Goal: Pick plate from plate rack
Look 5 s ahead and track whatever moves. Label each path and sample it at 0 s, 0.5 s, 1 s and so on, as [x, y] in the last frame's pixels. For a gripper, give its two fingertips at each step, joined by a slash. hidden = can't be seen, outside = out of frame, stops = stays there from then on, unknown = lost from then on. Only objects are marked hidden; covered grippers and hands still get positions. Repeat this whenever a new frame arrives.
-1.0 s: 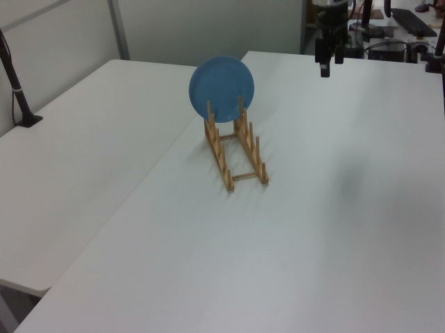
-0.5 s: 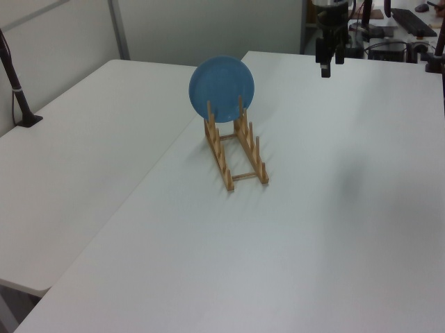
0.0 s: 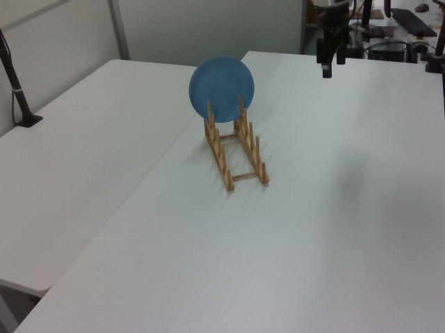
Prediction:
blue plate: [222, 89] [222, 89] [222, 89] [222, 89] [222, 89] [222, 89] [222, 89] [223, 88] [224, 86] [218, 64] [215, 36]
gripper: [341, 66]/[328, 78] [342, 59]/[329, 71] [330, 49]/[318, 62] [295, 15]/[284, 30] [264, 28]/[254, 45] [243, 46]/[235, 63] [239, 48]/[235, 61] [239, 53]/[237, 60] [238, 57]/[237, 59] [235, 33]/[234, 35] [238, 6]/[237, 7]

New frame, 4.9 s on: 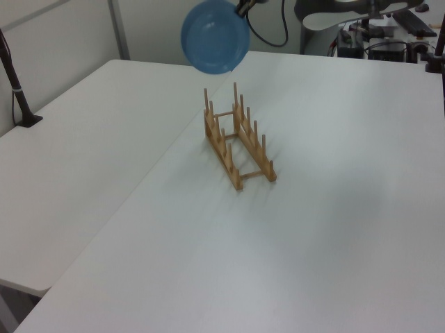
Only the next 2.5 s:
blue plate: [216, 37] [212, 33] [274, 77] [318, 118] [336, 142] [336, 147]
gripper: [238, 10]/[237, 11] [242, 18]/[241, 19] [298, 63]/[297, 63] [336, 102]/[336, 102] [335, 125]/[335, 126] [339, 126]/[339, 130]

